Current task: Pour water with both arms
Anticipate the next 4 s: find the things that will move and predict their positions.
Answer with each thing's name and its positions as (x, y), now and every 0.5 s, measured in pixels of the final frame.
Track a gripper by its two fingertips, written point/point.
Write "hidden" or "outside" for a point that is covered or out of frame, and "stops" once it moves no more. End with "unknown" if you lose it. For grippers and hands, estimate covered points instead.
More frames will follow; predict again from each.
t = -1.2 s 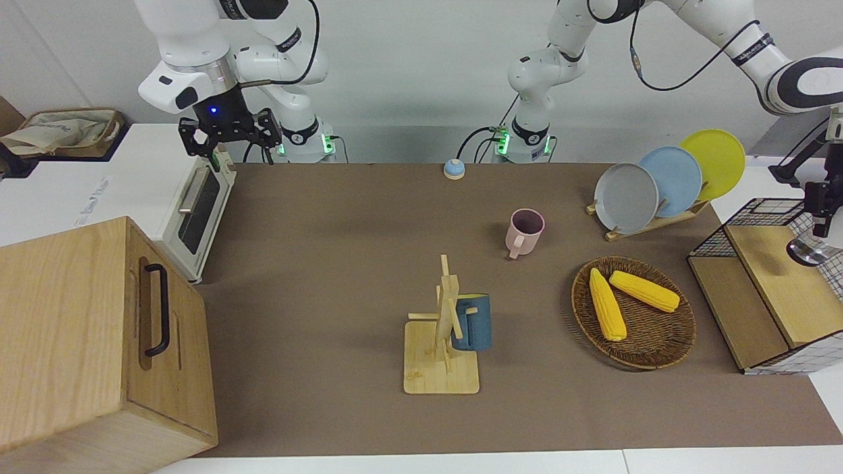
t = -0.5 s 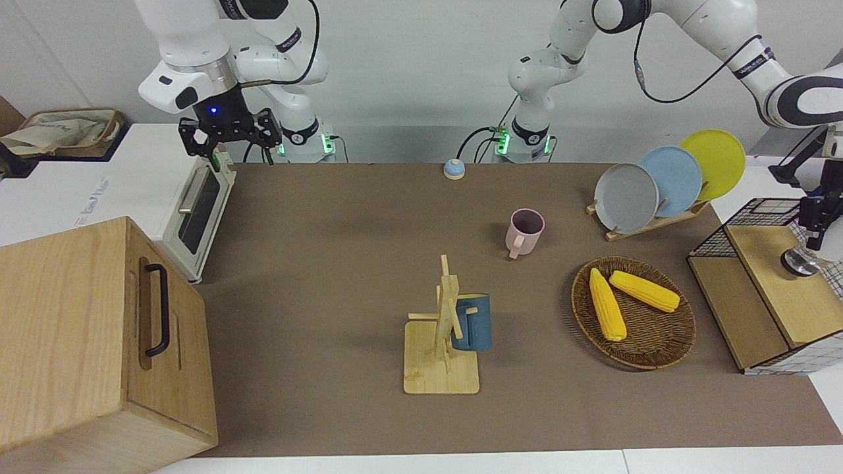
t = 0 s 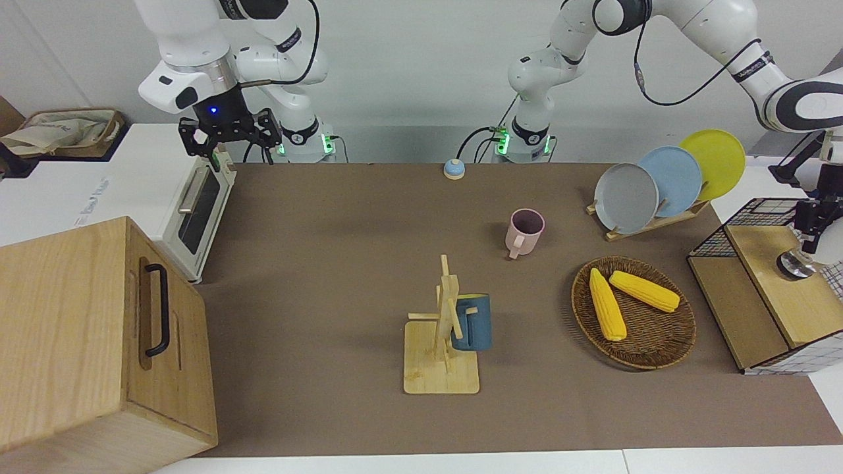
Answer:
right gripper: (809, 252)/(836, 246) (805, 254)/(835, 247) (805, 250)/(839, 244) (809, 243)/(841, 236) (792, 216)/(837, 217) (768, 178)/(811, 191) (729, 159)/(775, 166) (665, 158)/(712, 162) (622, 161)/(669, 165)

